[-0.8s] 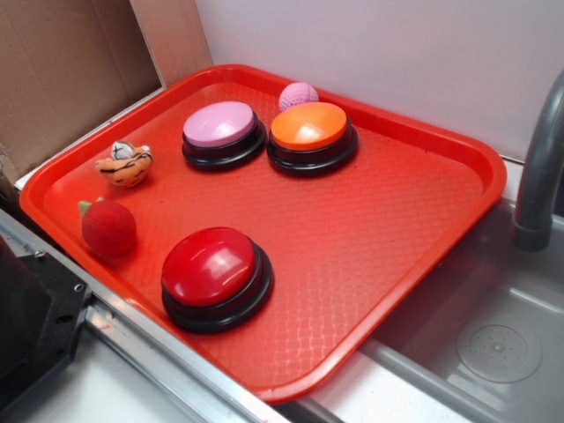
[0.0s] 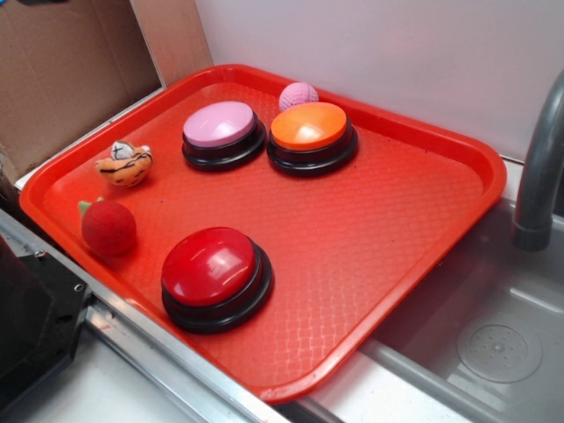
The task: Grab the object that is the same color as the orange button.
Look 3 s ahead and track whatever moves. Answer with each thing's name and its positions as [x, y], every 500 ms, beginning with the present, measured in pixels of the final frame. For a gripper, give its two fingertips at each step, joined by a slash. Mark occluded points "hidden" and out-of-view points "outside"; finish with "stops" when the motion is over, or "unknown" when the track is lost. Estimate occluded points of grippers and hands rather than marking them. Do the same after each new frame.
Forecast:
orange plush tiger: [124, 165] [124, 165] [124, 165] [126, 165] [132, 163] [126, 147] [107, 107]
robot's right gripper: [5, 8]/[60, 1] [48, 78]/[111, 61] [74, 128]/[134, 102] [84, 162]/[142, 140] [101, 176]/[155, 154] [114, 178]/[150, 164] [104, 114]/[141, 105]

